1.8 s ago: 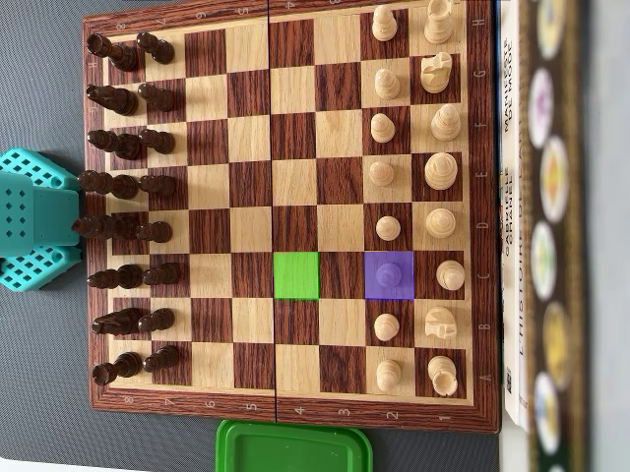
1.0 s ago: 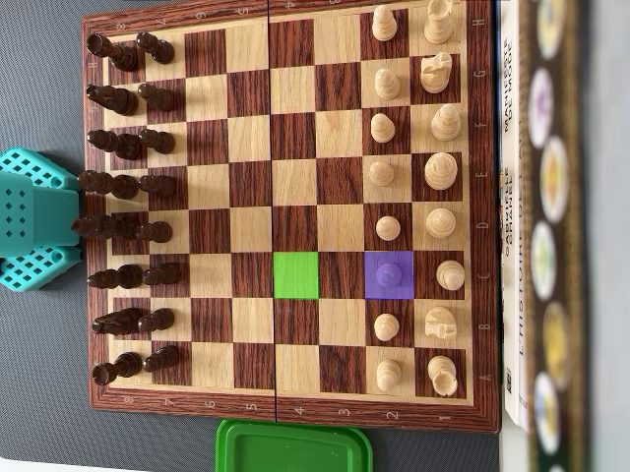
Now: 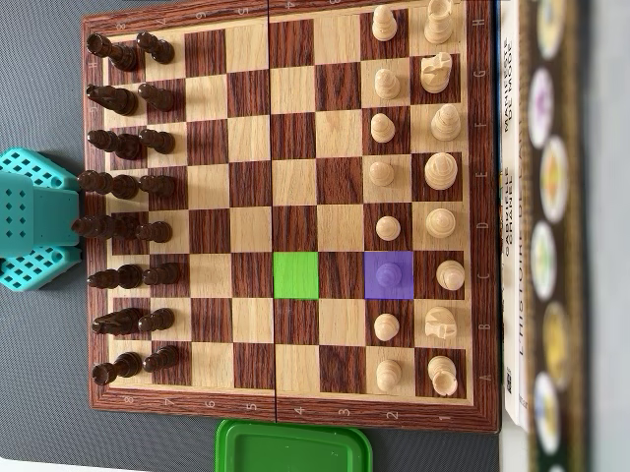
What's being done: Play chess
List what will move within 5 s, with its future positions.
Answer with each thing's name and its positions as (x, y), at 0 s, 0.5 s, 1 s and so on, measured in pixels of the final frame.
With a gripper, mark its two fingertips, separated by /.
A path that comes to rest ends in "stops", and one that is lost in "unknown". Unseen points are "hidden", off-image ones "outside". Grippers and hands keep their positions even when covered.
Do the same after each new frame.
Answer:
gripper: outside outside outside (196, 177)/(196, 177) (231, 195)/(231, 195) (225, 258)/(225, 258) (254, 265)/(252, 275) (300, 267)/(299, 275) (326, 268)/(325, 276) (342, 269)/(341, 277) (357, 272)/(356, 281)

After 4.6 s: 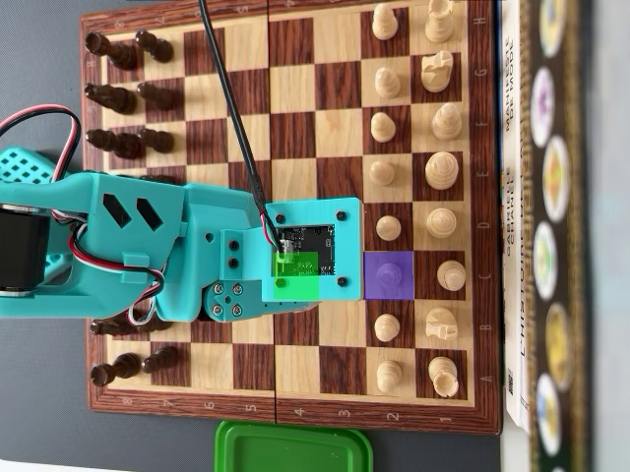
gripper: (342, 269)/(341, 277) (360, 273)/(359, 282) (361, 273)/(360, 297) (386, 267)/(386, 291) (409, 270)/(409, 294) (408, 269)/(408, 293) (408, 272)/(408, 296) (402, 273)/(402, 286) (402, 277)/(402, 289) (402, 277)/(402, 289) (390, 275)/(390, 288)

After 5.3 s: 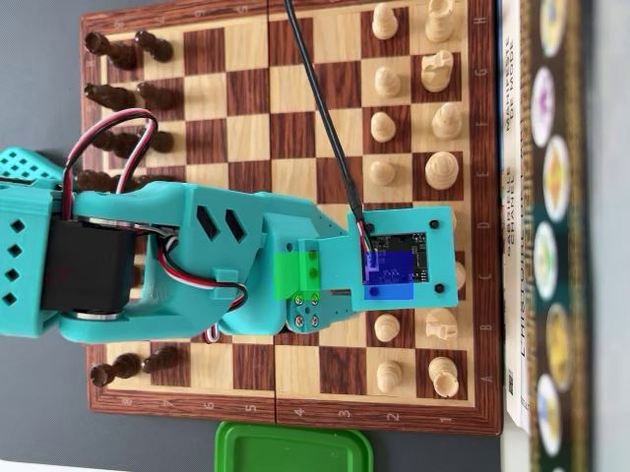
gripper: (380, 273)/(379, 285) (349, 271)/(348, 283) (310, 285)/(309, 297) (289, 278)/(289, 289) (299, 269)/(298, 281) (294, 269)/(294, 280) (301, 270)/(300, 281) (300, 270)/(300, 284) (300, 269)/(299, 291) (300, 248)/(299, 271) (316, 247)/(315, 276)

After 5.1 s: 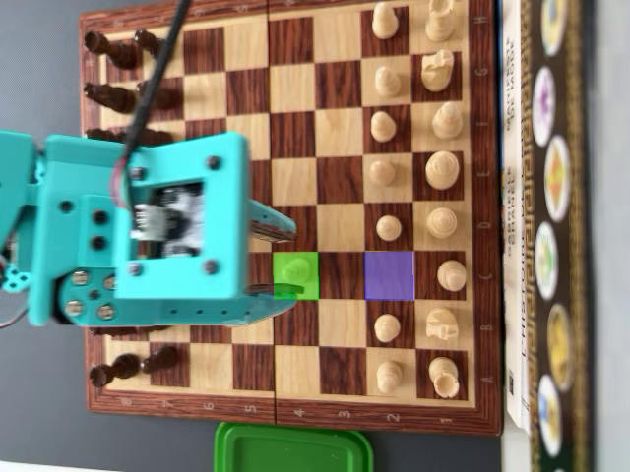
gripper: (312, 246)/(309, 278) (259, 224)/(255, 268) outside outside outside outside stops

